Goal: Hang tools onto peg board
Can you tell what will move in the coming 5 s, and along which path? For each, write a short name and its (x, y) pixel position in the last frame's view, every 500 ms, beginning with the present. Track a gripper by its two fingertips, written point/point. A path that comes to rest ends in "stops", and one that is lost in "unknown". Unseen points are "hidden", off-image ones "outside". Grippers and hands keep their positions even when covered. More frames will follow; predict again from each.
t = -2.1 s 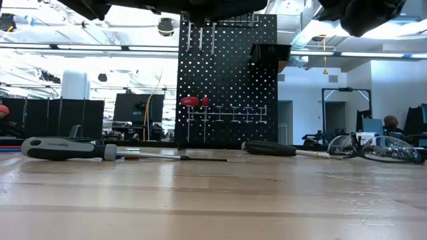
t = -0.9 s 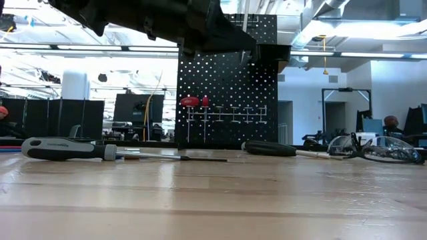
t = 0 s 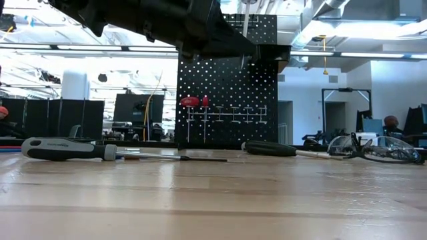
red and clear handled screwdriver: (247, 12) (251, 9) (257, 11) (256, 13) (233, 4) (230, 8) (226, 12) (225, 15) (225, 17) (225, 19) (225, 21)
robot's left gripper: (247, 53)/(251, 51) (249, 48)/(250, 48) (250, 53)/(250, 53) (250, 58)/(250, 58) (235, 15)/(235, 15) (224, 21)/(224, 21) (225, 36)/(225, 36) (224, 41)/(224, 41) (222, 44)/(224, 43) (222, 43)/(229, 40) (223, 37)/(230, 34)
robot's right gripper: outside outside outside (328, 12)/(322, 32) (320, 57)/(318, 68) stops

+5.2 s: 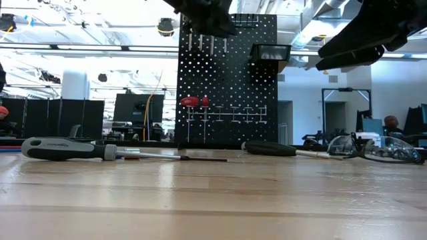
clear safety glasses: (376, 148) (376, 148) (376, 148) (376, 148) (376, 148) (376, 148) (369, 140) (350, 124) (318, 120) (308, 136) (300, 149)
robot's left gripper: (227, 36)/(234, 34) (213, 77)/(219, 76) (171, 117)/(177, 115) (160, 117)/(166, 117) (159, 120)/(165, 120) stops
robot's right gripper: (320, 54)/(317, 66) (326, 52)/(321, 65) (312, 73)/(312, 81) (285, 131)/(289, 127) (368, 117)/(364, 109) (418, 155)/(403, 144) (394, 159)/(389, 156) (355, 119)/(355, 119) (344, 131)/(343, 131) (325, 164)/(319, 161) (348, 139)/(331, 137)

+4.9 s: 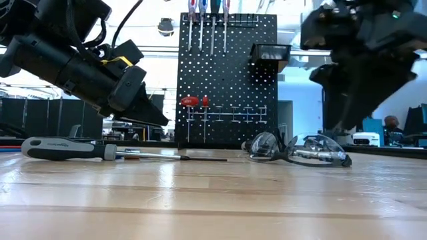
clear safety glasses: (300, 149) (294, 125) (270, 54) (248, 2) (254, 12) (258, 20) (261, 17) (264, 11) (266, 12) (266, 19) (266, 25)
robot's right gripper: (345, 128)/(328, 128) (340, 168)/(337, 167) (275, 58)/(274, 58) (255, 13)/(255, 13) (261, 24)/(261, 23) (266, 34)/(266, 33) (275, 30)/(275, 29) (277, 26)/(277, 25) (278, 25)/(278, 25) (280, 31)/(280, 31) (285, 33)/(284, 31)

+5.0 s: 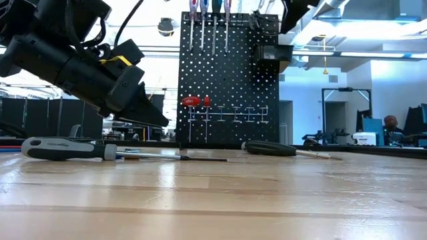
clear safety glasses: (266, 25) (266, 28) (267, 32) (267, 35) stops
robot's left gripper: (161, 122)/(166, 122) (161, 122)/(166, 122) (161, 121)/(166, 122) (161, 122)/(166, 122) (127, 149)/(122, 152) (139, 129)/(136, 130) (134, 146)/(131, 152) (135, 155)/(134, 157) (171, 101)/(171, 101) (194, 112)/(195, 110) (246, 156)/(250, 156)
robot's right gripper: (285, 33)/(284, 31) (292, 16)/(289, 14) (304, 5)/(301, 4) (323, 63)/(316, 64) (266, 129)/(257, 127) (267, 149)/(257, 144) (268, 150)/(259, 145) (270, 152)/(260, 146) (257, 138)/(248, 134) (235, 89)/(232, 82) (291, 120)/(284, 108)

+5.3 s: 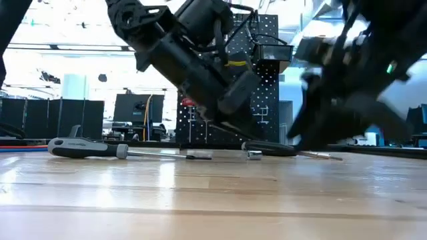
robot's left gripper: (248, 136)/(256, 137) (178, 151)/(183, 158) (181, 151)/(185, 160) stops
robot's right gripper: (294, 147)/(288, 135) (274, 170)/(272, 159) (258, 166)/(256, 162) (255, 161)/(254, 160) (267, 9)/(269, 9) (270, 31)/(271, 31) (266, 49)/(268, 48) (268, 33)/(275, 33) (291, 22)/(291, 26) (271, 123)/(275, 118) (258, 155)/(265, 149)

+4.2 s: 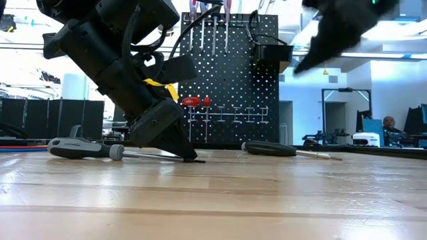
black handled screwdriver: (290, 151) (291, 151) (289, 150) (278, 130) (275, 39) (270, 7) (265, 15) (260, 22) (257, 26) (255, 28) (236, 35)
robot's left gripper: (182, 151)/(186, 160) (182, 151)/(186, 160) (181, 152)/(184, 161) (180, 151)/(184, 161) (229, 93)/(238, 95) (274, 22)/(284, 11) (281, 8)/(286, 1) (258, 60)/(258, 60) (252, 65)/(253, 65) (249, 69)/(251, 68) (187, 128)/(197, 134)
robot's right gripper: (296, 69)/(295, 71) (257, 137)/(263, 131) (256, 158)/(262, 154) (233, 129)/(236, 130) outside outside outside outside outside outside outside/(240, 1)

